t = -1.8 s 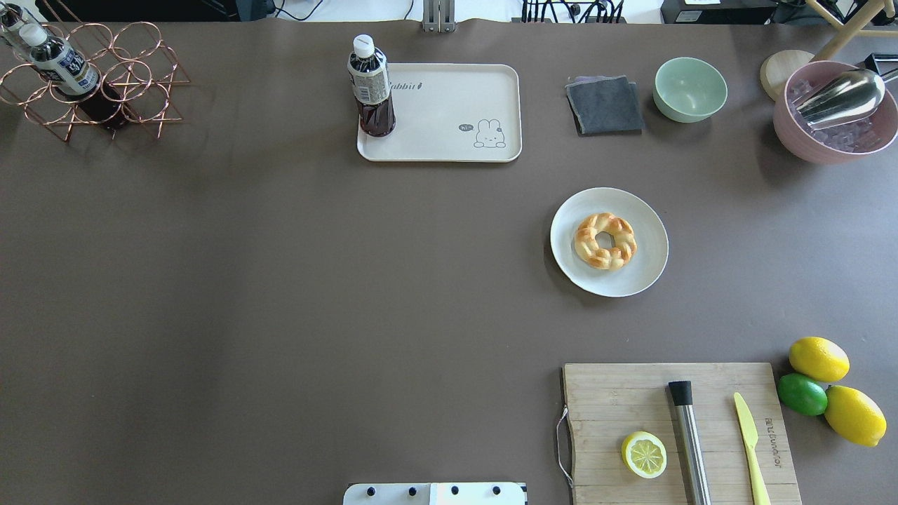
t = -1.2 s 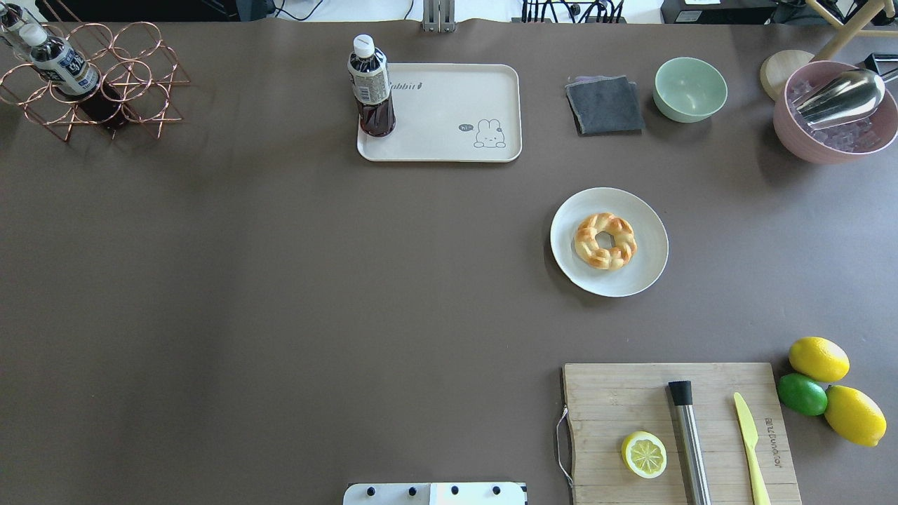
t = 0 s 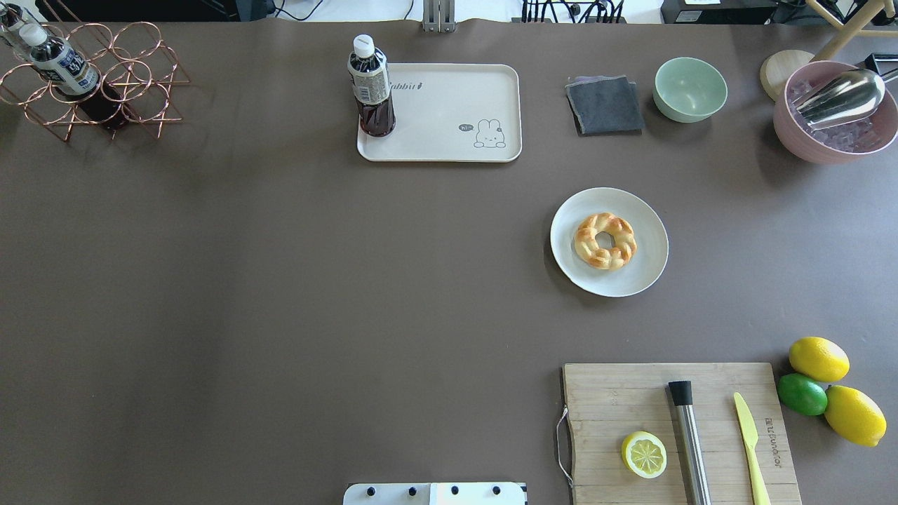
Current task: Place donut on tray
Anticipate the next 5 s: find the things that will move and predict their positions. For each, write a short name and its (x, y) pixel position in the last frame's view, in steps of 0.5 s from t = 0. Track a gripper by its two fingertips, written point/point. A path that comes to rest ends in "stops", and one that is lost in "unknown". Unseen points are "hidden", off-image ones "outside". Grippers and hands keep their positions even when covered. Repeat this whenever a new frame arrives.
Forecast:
golden braided donut: (605, 241) (605, 241) (605, 241) (605, 241) (605, 241) (605, 241) (605, 241) (605, 241) (605, 241) (602, 240) (584, 231)
round white plate: (609, 241) (609, 241) (609, 241) (609, 241) (609, 241) (609, 241) (609, 241) (609, 241) (609, 241) (605, 240) (589, 226)
black robot gripper: outside outside outside outside outside (845, 186)/(893, 197) (722, 218)/(771, 231) (681, 233)/(729, 247) (645, 246)/(689, 262) (642, 252)/(659, 258) (635, 240)/(643, 243)

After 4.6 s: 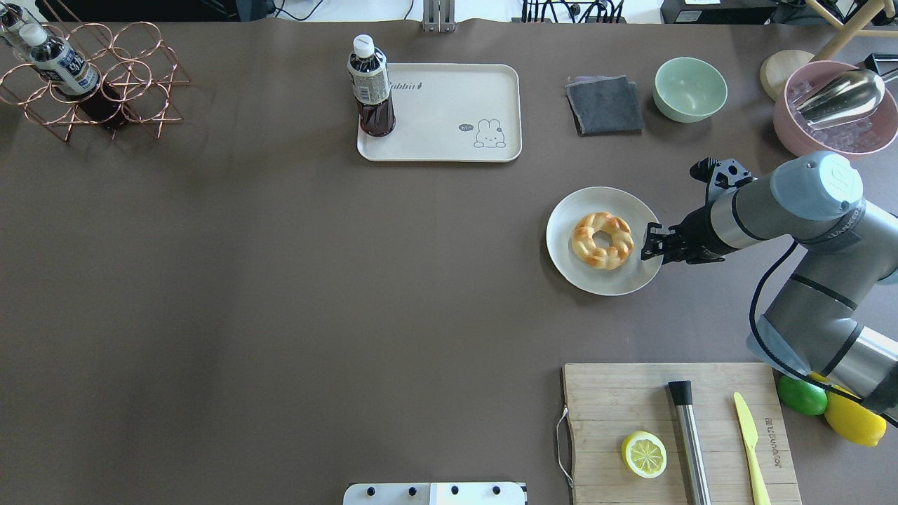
golden braided donut: (602, 240) (580, 229) (560, 215) (547, 181) (500, 119) (478, 113) (455, 107) stops
round white plate: (605, 240) (586, 222) (568, 203) (554, 170) (508, 109) (486, 102) (464, 96) stops
black robot gripper: (643, 252)/(654, 257) (633, 236)/(641, 240) (623, 218)/(628, 221) (607, 184)/(612, 188) (550, 116)/(556, 127) (525, 108)/(532, 119) (501, 100)/(508, 111) (504, 99)/(528, 120) (509, 98)/(551, 130) (579, 133)/(633, 163) (709, 185)/(769, 201)

